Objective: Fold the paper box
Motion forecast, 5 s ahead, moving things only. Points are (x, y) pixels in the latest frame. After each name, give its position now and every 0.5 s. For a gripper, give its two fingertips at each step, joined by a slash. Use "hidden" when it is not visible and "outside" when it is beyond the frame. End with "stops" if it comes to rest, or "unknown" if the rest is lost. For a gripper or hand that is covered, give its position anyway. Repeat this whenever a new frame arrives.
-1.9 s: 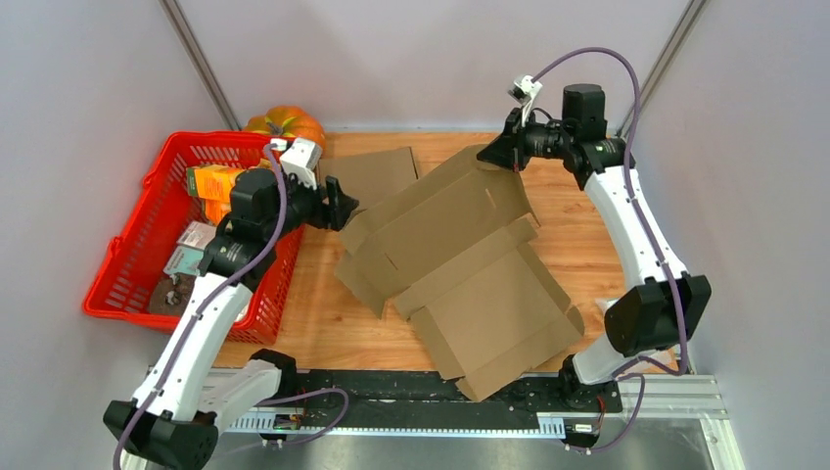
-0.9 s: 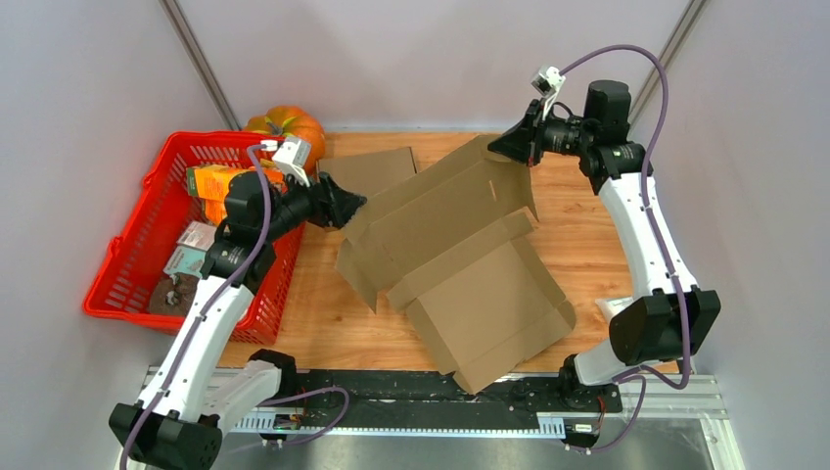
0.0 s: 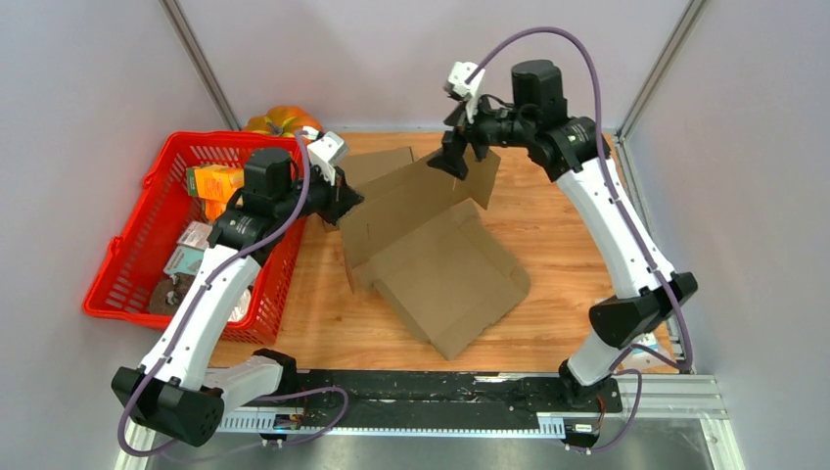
brown foldable cardboard box: (434, 251) (436, 253) (426, 262) (431, 258) (443, 255) (451, 257) (458, 262) (459, 268) (462, 269) (465, 270) (471, 272)
robot's left gripper: (363, 197)/(363, 197) (366, 204)/(366, 204) (366, 201)/(367, 201) (404, 187)/(411, 192) (425, 204)/(432, 208) (395, 222)/(396, 222) (387, 254)/(387, 254) (403, 232)/(404, 232) (403, 217)/(419, 218) (416, 223)/(423, 224) (431, 224)/(434, 225)
robot's right gripper: (433, 159)/(450, 122) (398, 194)/(403, 163) (398, 195)/(398, 194) (429, 193)/(429, 193) (445, 179)/(445, 179) (460, 178)/(460, 178) (466, 181)/(466, 181) stops

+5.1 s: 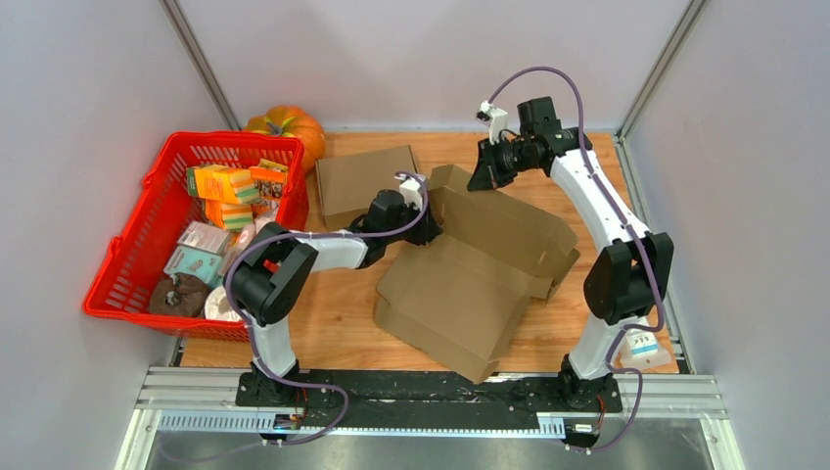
brown foldable cardboard box: (472, 273) (470, 276) (469, 279) (468, 281) (455, 274) (450, 278) (450, 280) (451, 285) (452, 286) (461, 289) (466, 294)
robot's left gripper: (439, 229)/(443, 230) (432, 254)/(441, 259) (409, 164)/(432, 174) (423, 192)/(423, 192) (404, 202)/(404, 202) (399, 206)/(399, 206) (397, 210)/(397, 210) (349, 219)/(374, 221) (368, 233)/(372, 233) (385, 242)/(385, 242) (404, 253)/(404, 253)
robot's right gripper: (470, 187)/(470, 187) (467, 191)/(467, 191) (465, 194)/(465, 194) (464, 195)/(464, 194) (470, 175)/(504, 189) (459, 189)/(465, 217) (457, 191)/(459, 203) (460, 204)/(461, 209) (460, 204)/(460, 206) (466, 205)/(466, 205) (472, 212)/(472, 213)

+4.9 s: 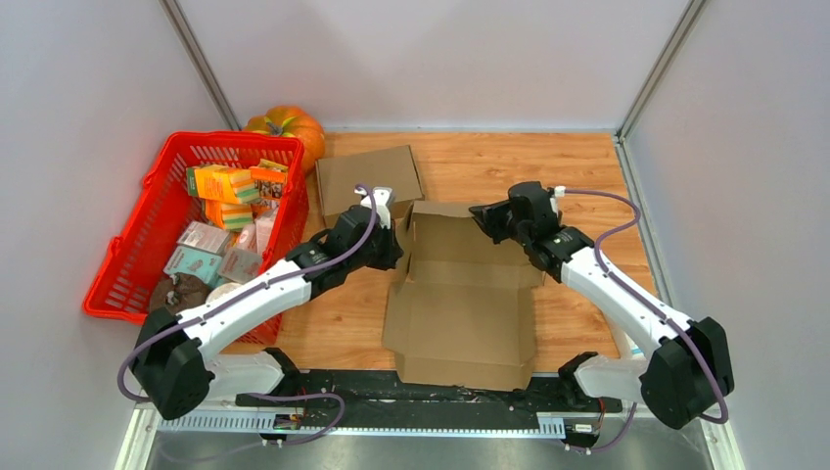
robot's left gripper: (401, 250)/(401, 250) (410, 259)/(418, 261) (372, 244)/(379, 246) (403, 244)/(416, 252) (411, 239)/(425, 247) (405, 241)/(421, 249) (405, 238)/(421, 246) (409, 230)/(425, 236) (408, 227)/(419, 230) (411, 228)/(411, 228) (399, 232)/(399, 232)
robot's right gripper: (471, 210)/(471, 211) (472, 216)/(473, 218) (473, 216)/(474, 218) (470, 216)/(471, 218) (469, 214)/(471, 217) (469, 214)/(470, 216) (470, 214)/(471, 216) (470, 214)/(471, 216) (469, 216)/(470, 217) (466, 216)/(472, 225) (506, 231)/(542, 239)

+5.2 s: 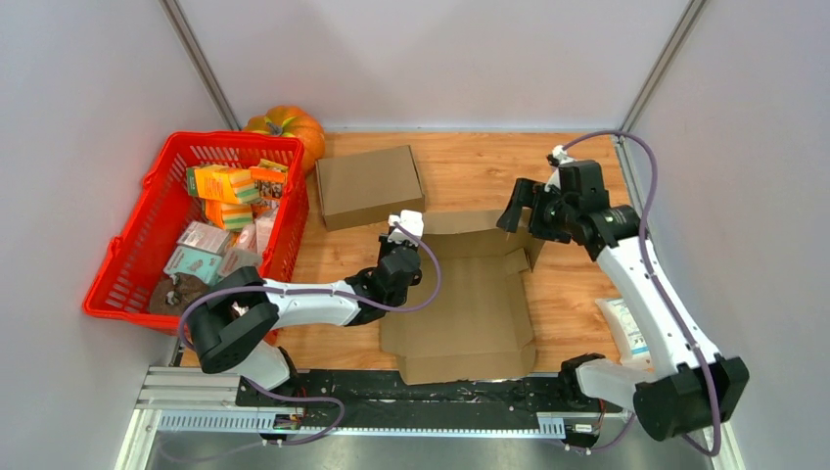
robot's right gripper: (500, 223)/(535, 230) (496, 215)/(502, 223) (511, 266)/(520, 269) (512, 290)/(512, 290) (512, 283)/(518, 286) (506, 255)/(513, 259) (475, 250)/(496, 257) (515, 258)/(538, 268) (525, 244)/(526, 244) (499, 262)/(500, 262) (515, 248)/(540, 253)

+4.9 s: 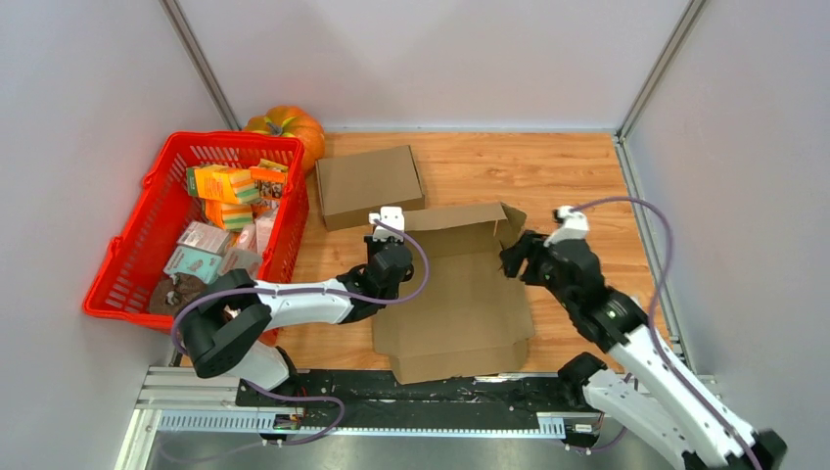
brown foldable cardboard box: (453, 292) (449, 289) (444, 288) (445, 284) (439, 283) (435, 284) (433, 284) (433, 285) (432, 281) (428, 267) (437, 245)
robot's left gripper: (386, 233)/(386, 233) (378, 231)/(378, 231) (375, 230)/(375, 230) (372, 229)/(372, 229) (370, 229)/(370, 229) (364, 231)/(364, 231) (364, 232)/(364, 232) (363, 235)/(365, 235) (356, 274)/(377, 285) (439, 322)/(441, 353) (450, 313)/(450, 313)
robot's right gripper: (503, 253)/(527, 256) (513, 248)/(551, 243) (486, 244)/(512, 224) (475, 226)/(485, 221) (475, 212)/(475, 212) (464, 214)/(483, 213) (477, 267)/(514, 273) (493, 337)/(512, 340) (496, 338)/(496, 338) (491, 323)/(491, 323) (498, 271)/(521, 284)

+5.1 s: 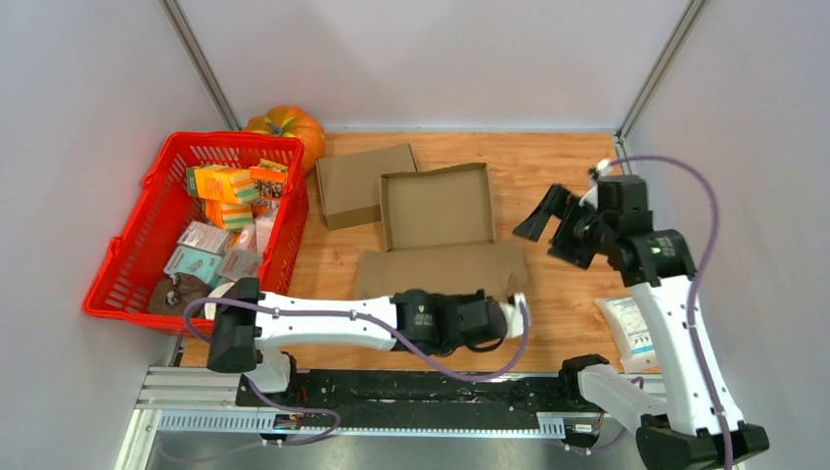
brown foldable cardboard box: (440, 239) (433, 256) (417, 288) (426, 285) (432, 275) (431, 268) (431, 264) (428, 258) (424, 240) stops
robot's left gripper: (460, 300)/(460, 300) (445, 193)/(445, 193) (428, 200)/(428, 200) (413, 207)/(418, 198) (354, 201)/(378, 199) (366, 198)/(384, 215) (371, 179)/(383, 192) (380, 173)/(380, 173) (361, 174)/(361, 174) (358, 181)/(358, 181) (361, 184)/(361, 184)
robot's right gripper: (515, 232)/(548, 250) (532, 218)/(573, 225) (461, 281)/(490, 249) (463, 234)/(493, 213) (461, 242)/(485, 219) (457, 238)/(477, 213) (461, 234)/(480, 212) (460, 229)/(480, 207) (535, 173)/(579, 184) (638, 279)/(644, 318) (658, 315)/(652, 355)

